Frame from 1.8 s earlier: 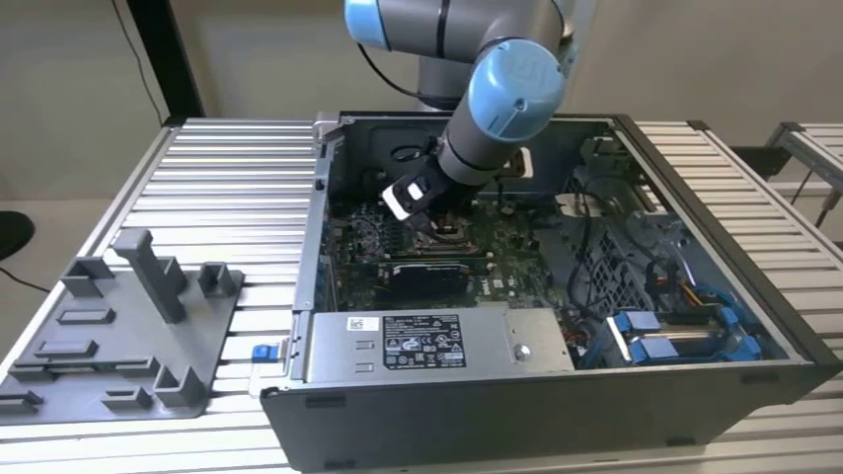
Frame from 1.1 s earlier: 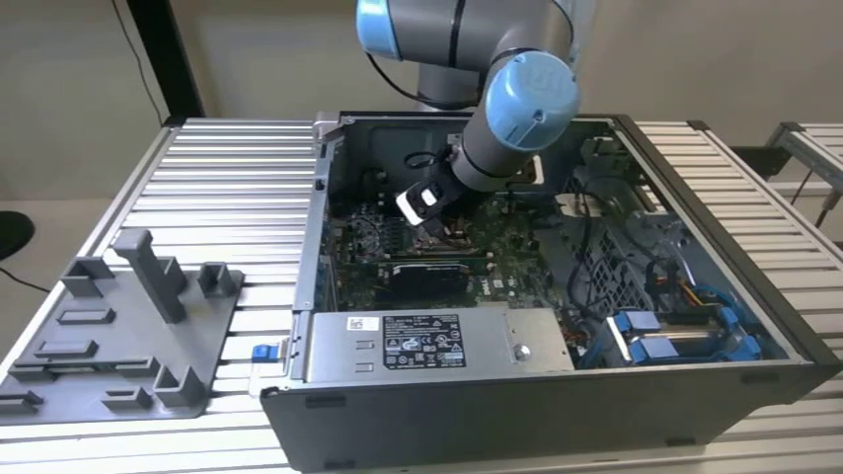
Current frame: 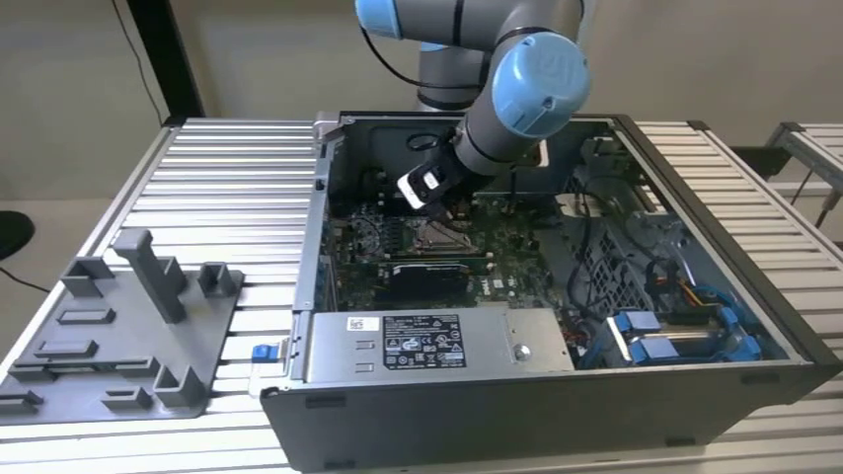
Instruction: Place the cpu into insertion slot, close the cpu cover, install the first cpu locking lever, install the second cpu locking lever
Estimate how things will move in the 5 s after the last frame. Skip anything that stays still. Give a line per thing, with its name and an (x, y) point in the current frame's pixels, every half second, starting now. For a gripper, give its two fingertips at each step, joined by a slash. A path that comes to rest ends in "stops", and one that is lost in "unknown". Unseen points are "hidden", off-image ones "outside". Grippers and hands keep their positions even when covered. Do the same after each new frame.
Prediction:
gripper: (436, 200)/(436, 200) (437, 194)/(437, 194) (438, 204)/(438, 204) (439, 212)/(439, 212) (441, 220)/(441, 220) (443, 214)/(443, 214) (445, 215)/(445, 215) (446, 210)/(446, 210) (447, 219)/(447, 219) stops

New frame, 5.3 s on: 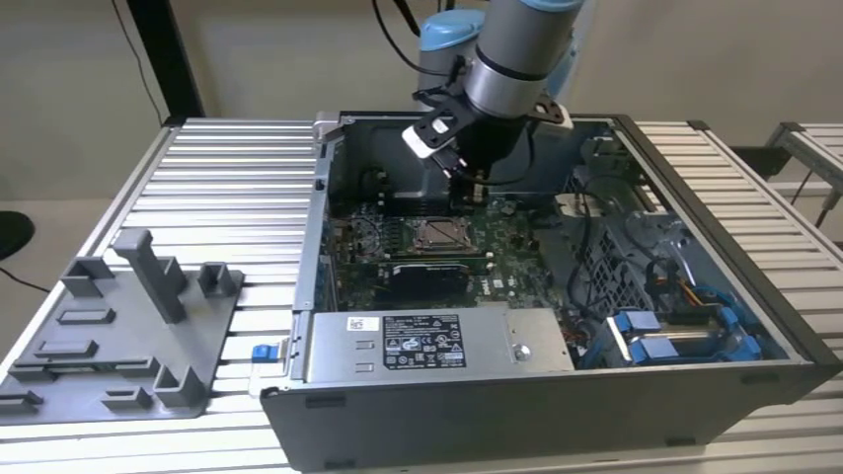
gripper: (449, 218)/(449, 218) (450, 221)/(450, 221) (447, 224)/(447, 224) (443, 227)/(443, 227) (443, 232)/(443, 232) (439, 232)/(439, 232) (437, 231)/(437, 231) (433, 232)/(433, 232) (428, 233)/(428, 233) (422, 236)/(422, 236) (419, 237)/(419, 237)

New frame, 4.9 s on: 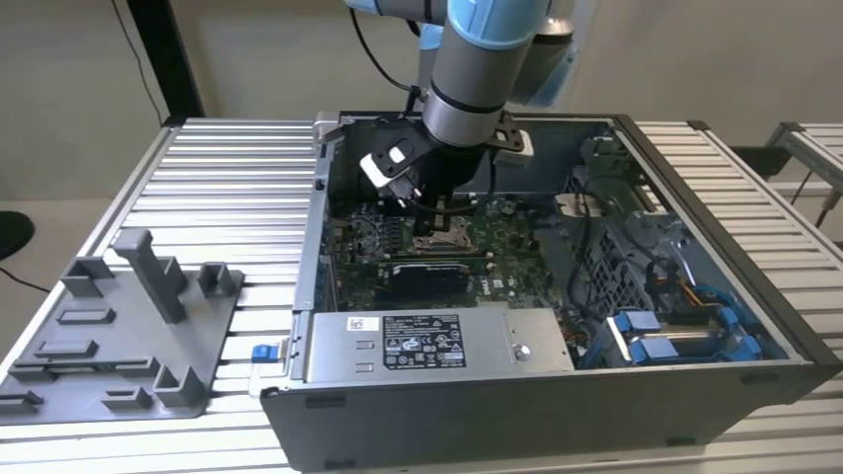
gripper: (419, 237)/(419, 237) (416, 237)/(416, 237) (416, 240)/(416, 240) (415, 241)/(415, 241) (415, 242)/(415, 242) (413, 244)/(413, 244) (412, 246)/(412, 246) stops

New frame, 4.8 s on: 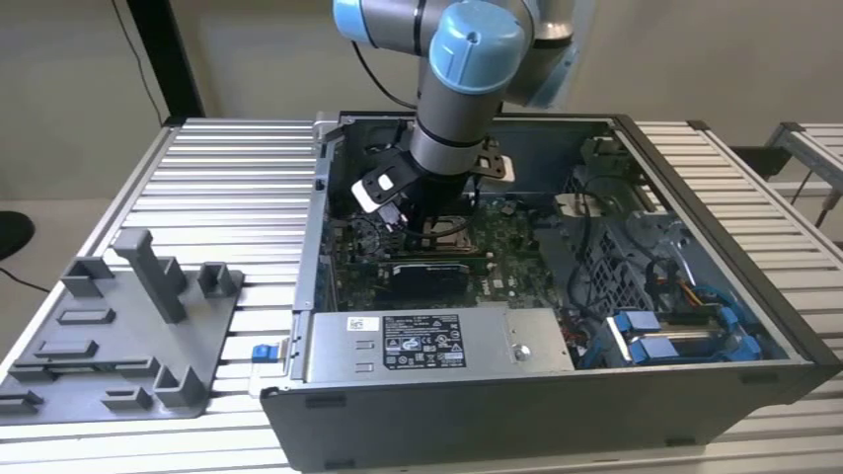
gripper: (410, 251)/(410, 251) (410, 254)/(410, 254) (409, 255)/(409, 255) (409, 255)/(409, 255) (409, 254)/(409, 254) (410, 255)/(410, 255) (410, 253)/(410, 253) (410, 244)/(410, 244) (411, 232)/(411, 232) (411, 220)/(411, 220) (412, 209)/(412, 209)

